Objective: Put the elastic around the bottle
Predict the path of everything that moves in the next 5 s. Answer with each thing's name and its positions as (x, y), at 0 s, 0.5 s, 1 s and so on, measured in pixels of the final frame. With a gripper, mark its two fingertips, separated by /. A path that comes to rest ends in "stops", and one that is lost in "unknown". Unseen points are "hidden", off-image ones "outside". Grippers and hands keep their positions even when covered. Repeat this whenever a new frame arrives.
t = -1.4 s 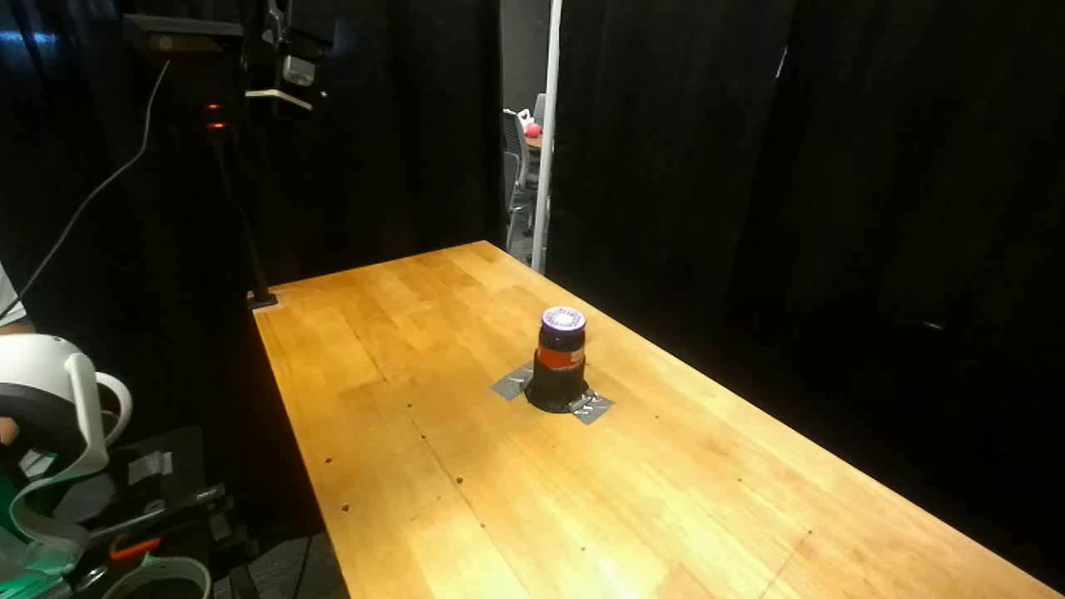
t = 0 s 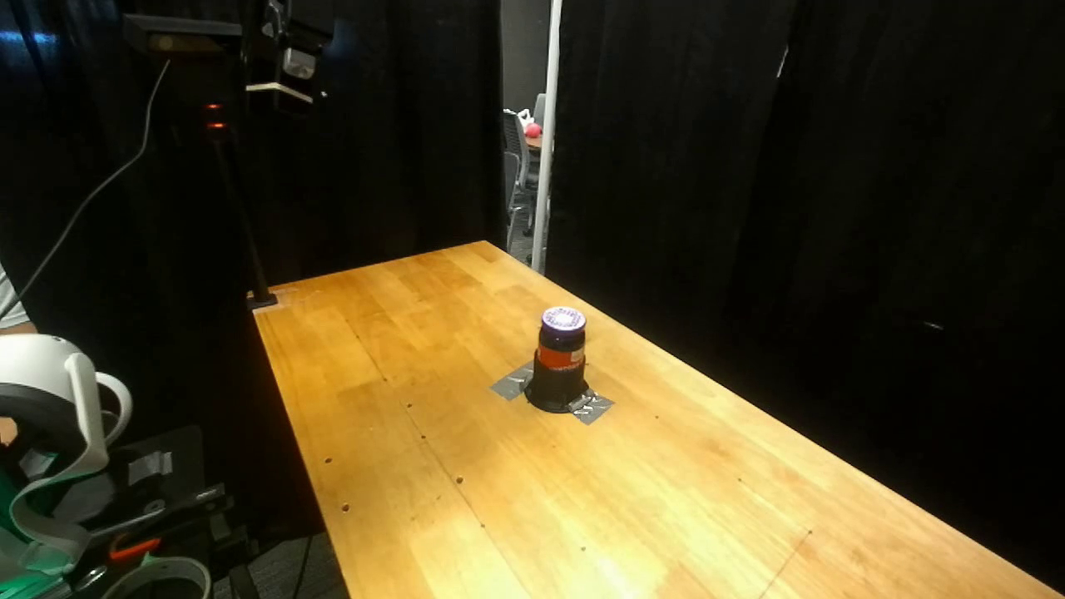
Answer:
pale elastic band: (278, 90) (281, 92) (298, 105) (450, 187) (532, 250) (552, 275) (570, 296) (578, 312) (575, 323) (579, 331) (579, 333)
gripper: (296, 111)/(268, 118) (296, 111)/(268, 118) (315, 125)/(284, 130) (479, 208)/(441, 202) (554, 268)/(520, 250) (570, 297)/(540, 277) (590, 313)/(563, 295) (594, 328)/(570, 311) (589, 340)/(567, 321) (592, 346)/(570, 327) (593, 348)/(573, 328)

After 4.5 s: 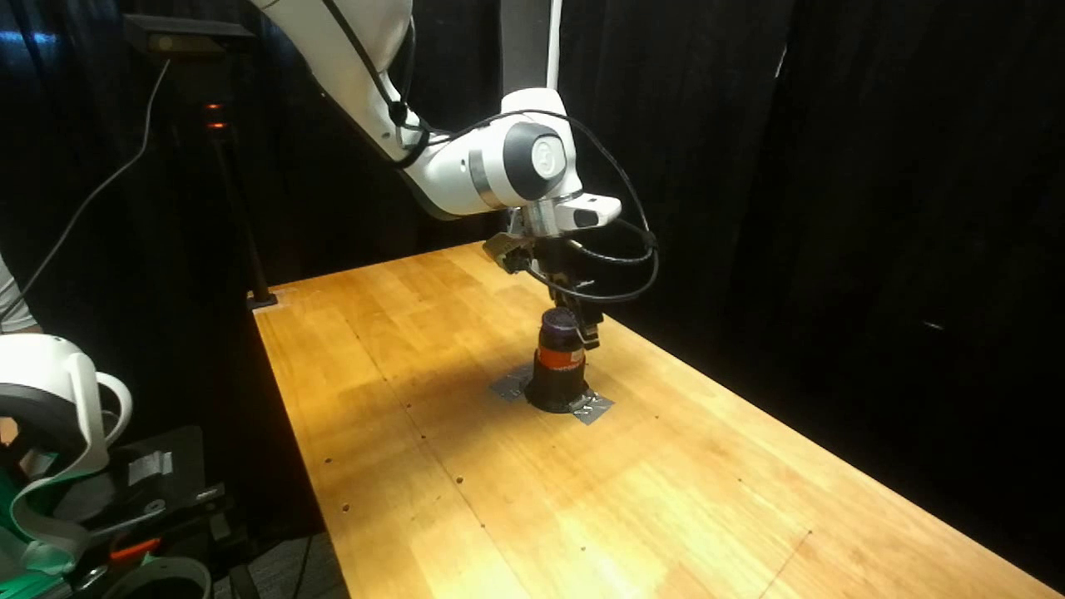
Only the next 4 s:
pale elastic band: (579, 331) (579, 333) (579, 331) (579, 336) (577, 339) (563, 333) (557, 335) (551, 339) (559, 333)
gripper: (592, 346)/(570, 327) (593, 348)/(573, 328) (594, 346)/(577, 328) (594, 349)/(579, 330) (593, 353)/(578, 333) (573, 348)/(557, 327) (552, 351)/(537, 328) (533, 357)/(521, 337) (519, 342)/(516, 334)

